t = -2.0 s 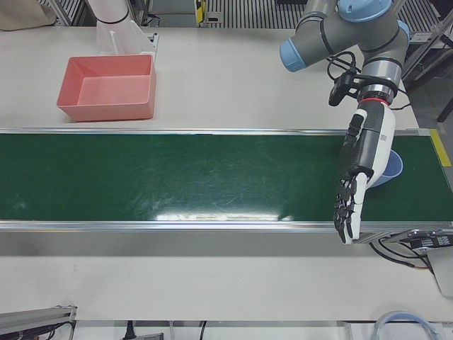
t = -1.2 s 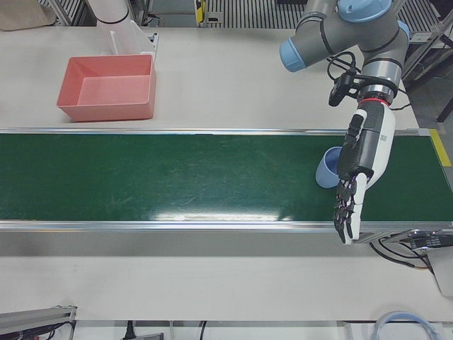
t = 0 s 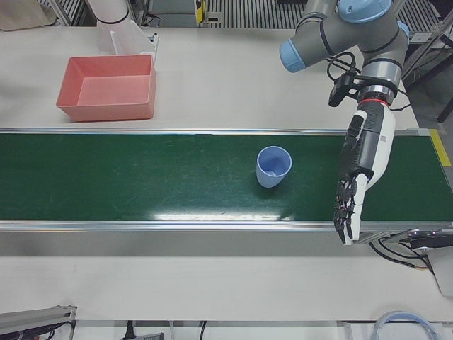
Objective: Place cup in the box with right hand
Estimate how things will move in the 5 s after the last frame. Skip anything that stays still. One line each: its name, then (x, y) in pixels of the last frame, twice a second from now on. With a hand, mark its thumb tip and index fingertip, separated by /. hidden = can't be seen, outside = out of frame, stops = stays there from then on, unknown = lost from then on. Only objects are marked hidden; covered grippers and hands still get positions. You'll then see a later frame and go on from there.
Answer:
blue plastic cup: (273, 166) (245, 166) (217, 166) (189, 166) (162, 166) (135, 166) (109, 165) (82, 165) (55, 165) (28, 165) hidden

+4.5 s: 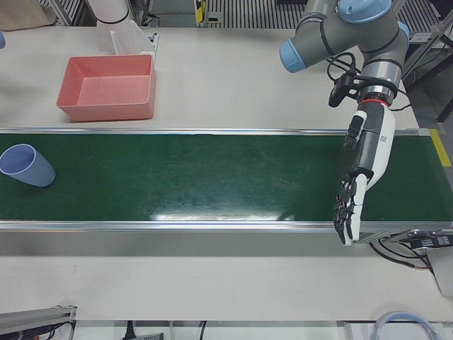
blue plastic cup: (27, 165) hidden hidden hidden hidden hidden hidden hidden hidden (65, 39) (85, 53)
left robot hand: outside outside outside outside outside outside outside outside outside (65, 23)/(79, 53) (46, 37)/(51, 58)

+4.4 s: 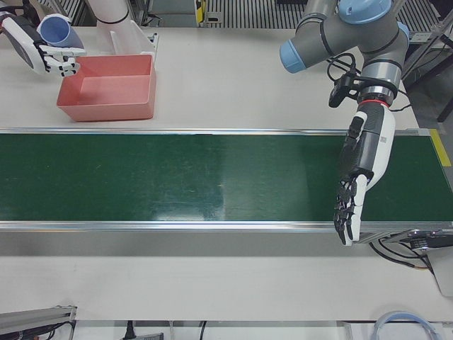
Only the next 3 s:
blue plastic cup: (62, 36) (81, 50) (100, 65) (119, 79) (118, 78) stops
left robot hand: (69, 21)/(84, 52) (50, 34)/(57, 57) (30, 48)/(29, 63) (10, 61)/(2, 68) outside outside outside

